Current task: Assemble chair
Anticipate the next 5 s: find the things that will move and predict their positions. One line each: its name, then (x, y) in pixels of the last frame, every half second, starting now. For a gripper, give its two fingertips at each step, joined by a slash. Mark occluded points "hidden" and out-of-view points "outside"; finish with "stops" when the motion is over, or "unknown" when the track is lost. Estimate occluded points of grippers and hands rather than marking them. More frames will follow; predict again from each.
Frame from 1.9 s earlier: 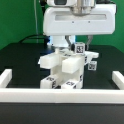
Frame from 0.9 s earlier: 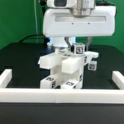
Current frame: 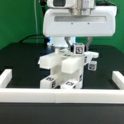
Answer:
white tagged cube nut: (79, 49) (78, 49) (78, 49) (78, 49) (78, 49) (78, 49) (78, 49) (78, 49) (78, 49) (77, 49) (76, 49)
gripper: (73, 51)/(83, 51) (73, 51)/(83, 52) (74, 51)/(83, 52) (74, 50)/(84, 53) (69, 50)/(89, 54) (68, 51)/(90, 52) (68, 52)/(89, 52) (67, 53)/(86, 51) (66, 53)/(82, 50) (70, 52)/(78, 51) (70, 52)/(79, 52)

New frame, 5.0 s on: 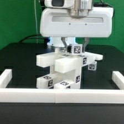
white tagged cube nut: (76, 49) (75, 50) (72, 50) (72, 50) (72, 50) (72, 50) (73, 50) (75, 49) (74, 49) (72, 49) (69, 50)
gripper: (70, 52)/(79, 52) (70, 52)/(79, 52) (63, 51)/(85, 52) (63, 52)/(83, 50) (65, 52)/(80, 50) (66, 53)/(76, 49) (70, 53)/(76, 49) (70, 52)/(74, 50) (69, 52)/(75, 51) (66, 51)/(75, 51) (63, 51)/(73, 52)

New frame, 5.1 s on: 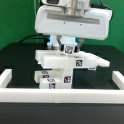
white tagged cube nut: (69, 50) (71, 50) (73, 50) (75, 50) (74, 50) (73, 50) (68, 50) (63, 50) stops
gripper: (64, 51)/(73, 52) (63, 51)/(75, 52) (58, 51)/(79, 53) (58, 52)/(77, 52) (57, 52)/(74, 51) (54, 52)/(72, 52) (43, 54)/(62, 53) (39, 54)/(58, 54) (43, 47)/(62, 46) (47, 43)/(66, 42) (48, 40)/(68, 38)

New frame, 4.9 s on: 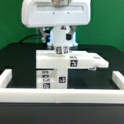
gripper: (47, 41)/(67, 39) (49, 41)/(69, 37) (46, 44)/(68, 41) (46, 47)/(68, 44) (51, 48)/(73, 45) (52, 50)/(73, 47) (52, 51)/(73, 48) (52, 51)/(73, 49) (53, 52)/(69, 50) (57, 51)/(66, 50) (56, 51)/(66, 51)

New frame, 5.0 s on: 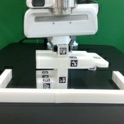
gripper: (56, 51)/(66, 51) (57, 51)/(67, 51) (58, 51)/(67, 52) (60, 50)/(67, 52) (56, 50)/(71, 54) (54, 51)/(74, 53) (53, 53)/(75, 52) (51, 53)/(72, 51) (50, 53)/(70, 50) (56, 53)/(65, 51) (56, 52)/(66, 52)

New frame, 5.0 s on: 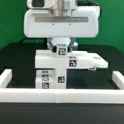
gripper: (56, 52)/(66, 52) (57, 52)/(66, 52) (59, 51)/(67, 53) (56, 51)/(70, 54) (52, 51)/(74, 53) (51, 52)/(74, 52) (51, 53)/(71, 51) (53, 53)/(68, 51) (56, 52)/(65, 52) (56, 52)/(66, 52) (57, 52)/(66, 53)

